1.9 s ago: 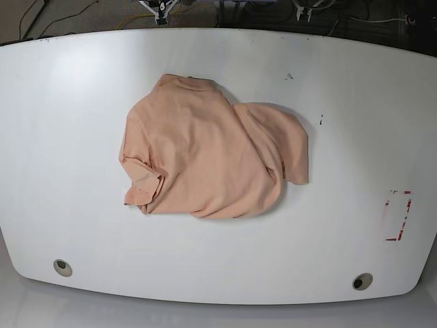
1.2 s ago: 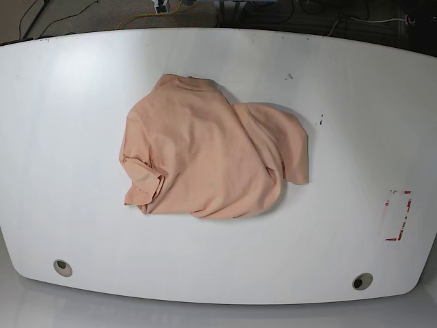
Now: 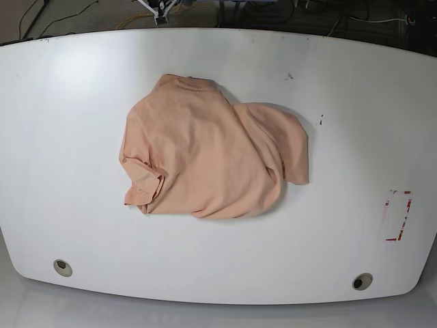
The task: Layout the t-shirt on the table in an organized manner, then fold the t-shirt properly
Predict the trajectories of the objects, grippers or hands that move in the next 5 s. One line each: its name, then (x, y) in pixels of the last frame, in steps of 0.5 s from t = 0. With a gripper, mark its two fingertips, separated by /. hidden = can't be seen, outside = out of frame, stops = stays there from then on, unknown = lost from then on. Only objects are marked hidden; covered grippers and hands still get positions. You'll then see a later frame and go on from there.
robot's left gripper: outside outside outside outside outside outside outside outside (336, 13)/(333, 12) (336, 42)/(321, 40) (338, 58)/(319, 56)
robot's right gripper: (174, 3)/(168, 3) (170, 5)/(164, 5) outside outside outside outside outside (140, 5)/(132, 6) (138, 43)/(130, 44) (159, 82)/(137, 87) (200, 84)/(174, 97)

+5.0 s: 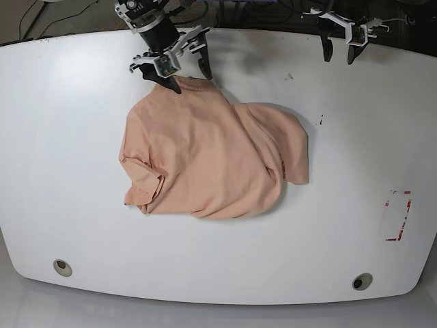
peach t-shirt: (208, 152) (208, 152) (208, 152) (208, 152) (208, 152) (209, 153) (210, 155) (210, 160) (207, 171) (201, 189) (201, 199)
robot's left gripper: (338, 58)/(319, 56) (342, 69)/(322, 67) (342, 75)/(323, 73) (347, 79)/(327, 76) (346, 85)/(326, 82) (345, 99)/(325, 96) (345, 121)/(325, 119) (339, 139)/(319, 137) (316, 137)/(297, 134) (284, 121)/(265, 115) (260, 121)/(243, 113)
robot's right gripper: (200, 84)/(174, 97) (220, 88)/(197, 105) (219, 96)/(197, 111) (212, 103)/(203, 109) (207, 107)/(206, 108) (200, 121)/(198, 122) (178, 176)/(176, 176) (165, 229)/(163, 229) (155, 285)/(153, 285) outside outside

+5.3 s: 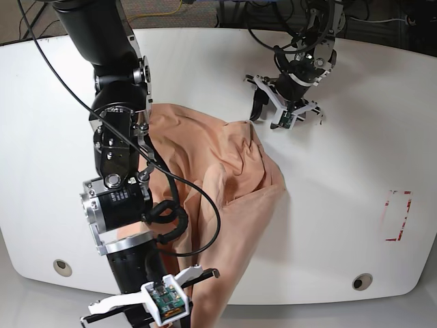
peach t-shirt: (201, 204) (206, 211) (207, 217) (203, 220) (204, 214) (213, 209) (221, 204) (243, 224) (269, 252) (295, 288) (297, 304)
robot's left gripper: (251, 123)/(235, 115) (237, 131)/(221, 122) (223, 141)/(207, 132) (206, 141)/(205, 140) (220, 127)/(219, 126) (269, 143)/(268, 143) (331, 176)/(330, 176) (369, 226)/(368, 225) (400, 295)/(399, 294) outside outside

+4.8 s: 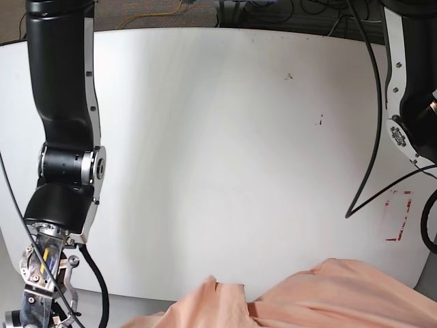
peach t-shirt: (304, 305) (287, 302) (279, 284) (272, 269) (267, 233) (261, 198) (259, 170) (260, 155) (262, 140) (267, 137) (269, 139)
robot's left gripper: outside outside outside (432, 327)/(431, 327) (414, 271)/(413, 270) (421, 199)/(420, 198) (430, 138)/(429, 138) (423, 100)/(422, 100) (428, 95)/(417, 92) (427, 102)/(402, 94) (435, 148)/(409, 142)
robot's right gripper: outside outside outside outside (59, 270)/(58, 270) (72, 209)/(70, 209) (86, 155)/(85, 155) (102, 121)/(100, 121) (117, 105)/(95, 110) (128, 110)/(94, 115) (123, 140)/(88, 144)

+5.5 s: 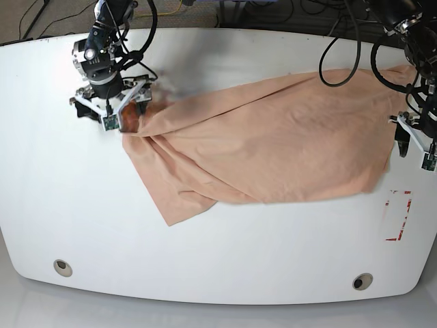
robot's left gripper: (413, 168)/(387, 159) (408, 169)/(382, 158) (408, 169)/(382, 158) (407, 169)/(381, 159) (408, 172)/(382, 161) (410, 180)/(384, 170) (410, 185)/(385, 176) (410, 193)/(386, 186) (377, 200)/(354, 195) (353, 192)/(332, 189) (336, 193)/(320, 188)
robot's right gripper: (127, 113)/(93, 117) (126, 95)/(93, 98) (79, 128)/(46, 129) (81, 163)/(50, 161) (124, 163)/(92, 164) (142, 147)/(112, 148) (145, 140)/(117, 141) (136, 142)/(132, 143) stops

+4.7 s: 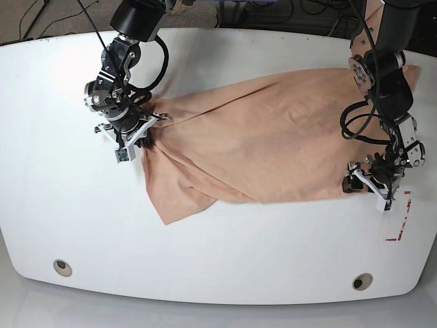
peach t-shirt: (272, 139) (271, 138) (276, 149) (285, 167) (293, 185) (290, 233) (282, 276) (269, 294) (259, 298) (261, 293) (263, 290)
robot's left gripper: (347, 192)/(326, 189) (328, 189)/(327, 189) (339, 196)/(338, 196) (368, 224)/(367, 223) (383, 260)/(381, 259) (398, 306)/(396, 306) outside outside outside outside outside
robot's right gripper: (136, 142)/(135, 142) (133, 142)/(131, 142) (127, 156)/(125, 156) (119, 178)/(117, 178) (104, 207)/(102, 207) (89, 262)/(87, 262) outside outside outside outside outside

